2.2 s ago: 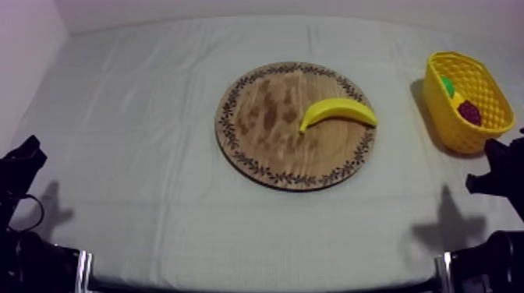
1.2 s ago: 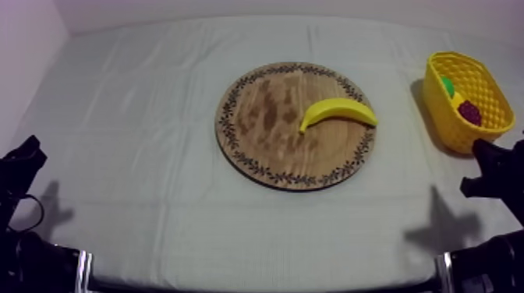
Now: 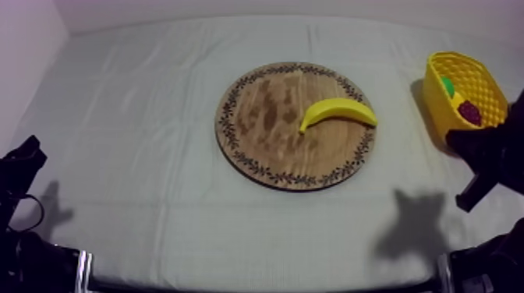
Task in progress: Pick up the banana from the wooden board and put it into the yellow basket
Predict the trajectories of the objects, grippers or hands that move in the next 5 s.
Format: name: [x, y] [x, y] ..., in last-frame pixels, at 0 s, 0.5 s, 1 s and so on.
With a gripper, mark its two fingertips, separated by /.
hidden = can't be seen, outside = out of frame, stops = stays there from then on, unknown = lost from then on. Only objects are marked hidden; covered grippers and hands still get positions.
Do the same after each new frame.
yellow banana: [338, 111] [338, 111] [338, 111] [338, 111] [338, 111] [338, 111] [338, 111] [338, 112] [338, 113] [339, 114] [352, 85]
robot's right gripper: [451, 135]/[451, 135] [440, 83]/[440, 83] [404, 36]/[404, 35] [395, 11]/[395, 11] [391, 45]/[395, 9] [379, 69]/[383, 17] [356, 108]/[361, 63] [340, 122]/[347, 82] [329, 128]/[337, 94] [330, 118]/[335, 102] [343, 96]/[348, 79]

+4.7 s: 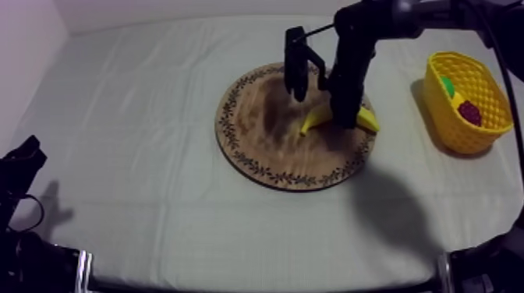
yellow banana: [340, 115] [359, 65] [369, 12] [403, 16] [463, 28] [490, 47] [496, 74] [476, 97] [465, 110] hidden hidden
robot's right gripper: [333, 117]/[337, 102] [351, 73]/[356, 56] [365, 13]/outside [393, 13]/outside [463, 27]/[475, 16] [509, 45]/[521, 39] [497, 68]/[510, 64] [475, 96]/[492, 91] [462, 90]/[496, 82] [484, 73]/[516, 65] [506, 76]/[522, 72]

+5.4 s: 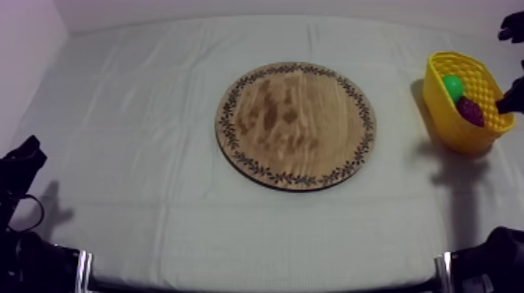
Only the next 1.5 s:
robot's right gripper: [511, 94]/[515, 93] [509, 112]/[509, 112] [497, 134]/[497, 134] [489, 146]/[489, 146]

